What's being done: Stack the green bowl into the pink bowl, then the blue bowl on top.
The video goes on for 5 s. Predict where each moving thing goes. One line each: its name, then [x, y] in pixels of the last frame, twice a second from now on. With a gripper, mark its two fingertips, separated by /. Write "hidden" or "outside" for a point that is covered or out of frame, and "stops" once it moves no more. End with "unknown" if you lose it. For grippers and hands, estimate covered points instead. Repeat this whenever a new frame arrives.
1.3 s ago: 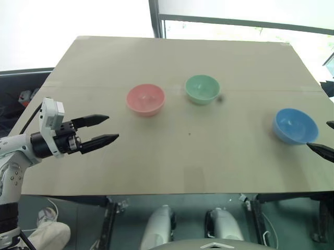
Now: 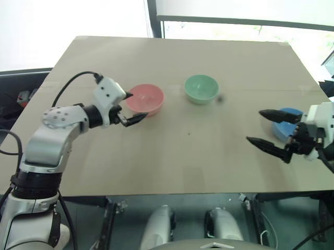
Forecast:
pink bowl: [146, 99] [146, 99] [145, 99] [138, 98] [136, 98] [136, 97] [149, 97] [181, 117] [196, 129] stops
left gripper: [134, 94]/[149, 113] [136, 100]/[150, 116] [141, 104]/[151, 116] [177, 117]/[178, 122] [157, 104]/[165, 116] [146, 106]/[152, 117] [155, 109]/[159, 117] [181, 129]/[181, 138] [182, 135]/[183, 148] [162, 124]/[170, 143] [152, 117]/[164, 139]
right gripper: [258, 112]/[246, 137] [244, 107]/[231, 133] [243, 109]/[230, 135] [245, 113]/[231, 137] [250, 113]/[233, 137] [245, 110]/[229, 134] [245, 111]/[229, 135] [249, 113]/[231, 136] [239, 109]/[227, 126] [221, 101]/[217, 110] [211, 96]/[213, 101]

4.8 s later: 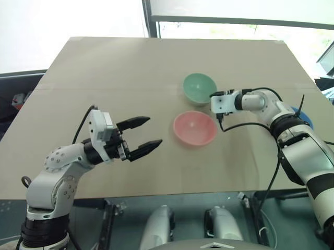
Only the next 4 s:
green bowl: [200, 89] [211, 81] [199, 96] [189, 119] [194, 126] [200, 126] stops
blue bowl: [295, 127] [295, 127] [295, 127] [296, 126] [297, 124] [300, 122] [300, 120] [293, 109] [202, 124]
left gripper: [151, 118]/[163, 140] [154, 116]/[167, 138] [152, 117]/[164, 138] [157, 115]/[168, 137] [164, 117]/[174, 139] [164, 119]/[174, 141] [164, 119]/[175, 141] [164, 120]/[174, 142] [162, 121]/[172, 143]
right gripper: [209, 96]/[212, 101] [212, 97]/[213, 100] [206, 115]/[205, 120] [236, 114]/[230, 134] [293, 124]/[281, 130] [287, 124]/[286, 133] [285, 117]/[273, 124] [276, 115]/[271, 118] [196, 135]/[192, 142]

